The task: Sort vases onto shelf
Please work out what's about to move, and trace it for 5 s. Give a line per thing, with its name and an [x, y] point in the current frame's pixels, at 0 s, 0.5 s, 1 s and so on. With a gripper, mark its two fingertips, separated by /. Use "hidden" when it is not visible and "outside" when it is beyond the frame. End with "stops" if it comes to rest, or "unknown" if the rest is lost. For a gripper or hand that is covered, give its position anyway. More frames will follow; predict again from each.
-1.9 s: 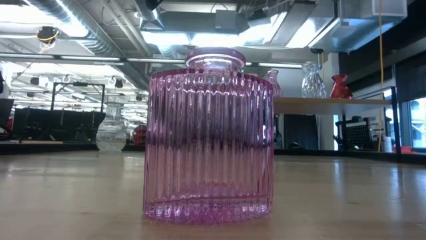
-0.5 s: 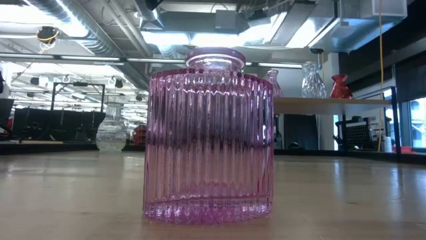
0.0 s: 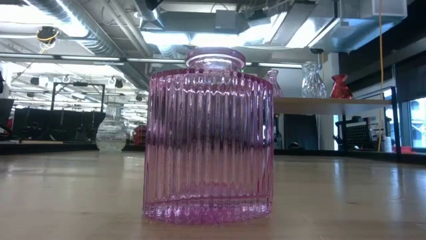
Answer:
red ribbed bottle vase: hidden hidden hidden hidden hidden hidden hidden [362, 53] [357, 55] [350, 56] [348, 61]
robot's right gripper: outside outside outside outside outside outside outside [370, 25]/[375, 28] [344, 46]/[351, 47] [338, 34]/[345, 36] [346, 45]/[353, 45]

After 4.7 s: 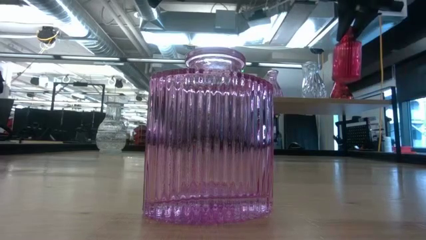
red ribbed bottle vase: [347, 57] [349, 65] [351, 73] [353, 81] stops
robot's right gripper: [342, 40]/[348, 41] [350, 49]/[357, 48] [353, 65]/[360, 65] [348, 68]/[355, 68] [348, 70]/[354, 70] [345, 71]/[351, 71] [346, 71]/[352, 71] [345, 71]/[353, 71] [343, 71]/[355, 71] [341, 66]/[357, 66] [336, 15]/[349, 23]

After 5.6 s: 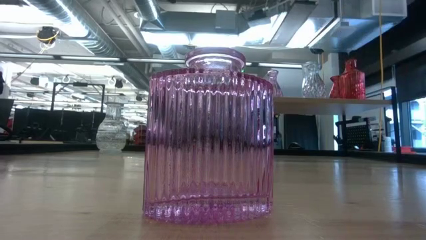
light green glass vase: hidden hidden hidden hidden hidden hidden [247, 44] [246, 53] [244, 65] stops
robot's left gripper: outside [201, 58]/[204, 56] [176, 99]/[187, 93] [172, 110]/[180, 106] [180, 92]/[181, 92] [201, 23]/[202, 21] [233, 20]/[234, 19] [235, 40]/[236, 38] [238, 48]/[239, 47] [234, 51]/[235, 49] [235, 52]/[236, 50]
robot's right gripper: outside outside outside outside outside outside outside outside outside outside/[287, 7] [245, 42]/[253, 48]

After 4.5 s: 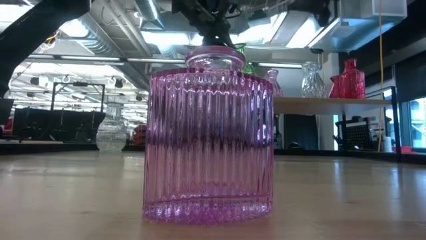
light green glass vase: [241, 68] [242, 68] [244, 66] [249, 65] [248, 66] [246, 69] [244, 72] [244, 74] stops
robot's left gripper: [234, 51]/[235, 49] [235, 52]/[236, 50] [236, 49]/[237, 48] [241, 43]/[242, 41] [241, 44]/[243, 41] [228, 19]/[229, 16] outside outside stops
robot's right gripper: outside/[287, 7] [245, 42]/[253, 48] [242, 43]/[251, 48] [235, 49]/[243, 55] [238, 49]/[244, 52] [238, 53]/[245, 56] [236, 62]/[244, 65] [239, 67]/[246, 69] stops

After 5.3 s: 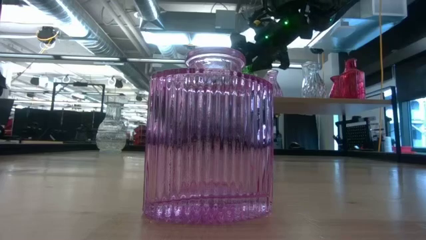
robot's right gripper: [239, 69]/[246, 71] [238, 68]/[244, 70] [238, 68]/[247, 70] [234, 67]/[244, 71] [234, 67]/[244, 70] [230, 65]/[245, 71] [233, 62]/[251, 68] [247, 39]/[265, 51] outside/[271, 12] outside/[273, 15] outside/[273, 15]

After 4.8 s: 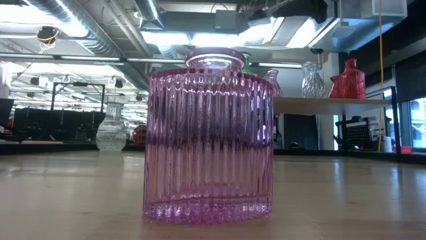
dark green faceted vase: hidden hidden hidden hidden hidden hidden [174, 40] [228, 44] [252, 36] [257, 28] [258, 26]
robot's left gripper: outside outside outside outside outside [9, 52]/outside [167, 30]/[167, 22] [216, 36]/[218, 33] [240, 27]/[240, 24] [241, 21]/[240, 17] [250, 7]/[249, 3]
robot's right gripper: outside/[273, 16] outside/[273, 14] outside/[273, 14] outside/[273, 14] outside/[272, 13] outside/[281, 22] outside/[305, 22] outside/[308, 26] outside/[289, 22] [268, 9]/[271, 30] [256, 21]/[259, 42]

